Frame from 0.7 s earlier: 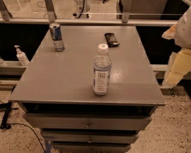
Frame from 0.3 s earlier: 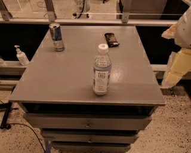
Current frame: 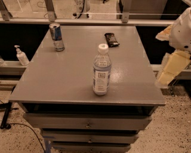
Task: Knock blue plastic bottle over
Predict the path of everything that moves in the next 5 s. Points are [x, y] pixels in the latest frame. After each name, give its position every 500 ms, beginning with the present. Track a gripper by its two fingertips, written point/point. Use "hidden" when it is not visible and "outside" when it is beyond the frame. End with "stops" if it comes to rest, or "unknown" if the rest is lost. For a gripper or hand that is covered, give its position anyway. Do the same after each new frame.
clear plastic bottle with blue label: [102, 71] [102, 71] [102, 71] [102, 71] [101, 71] [103, 68] [111, 60] [117, 51] [115, 56] [114, 65] [119, 70]
robot gripper with yellow fingers: [158, 85]/[156, 37] [144, 86]/[145, 42] [130, 89]/[133, 48] [114, 92]/[117, 54] [101, 88]/[104, 61] [95, 80]/[99, 63] [103, 69]/[106, 54] [111, 62]/[112, 47] [111, 67]/[111, 52] [112, 77]/[111, 61] [118, 81]/[116, 65]

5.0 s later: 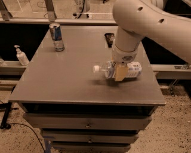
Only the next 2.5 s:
clear plastic bottle with blue label: [119, 70] [119, 68] [116, 68] [112, 70] [107, 71] [109, 72]
robot gripper with yellow fingers: [118, 81]/[116, 65] [117, 79]/[116, 63] [117, 80]/[114, 60] [116, 83]/[111, 56] [115, 86]/[107, 51] [126, 82]/[122, 46]

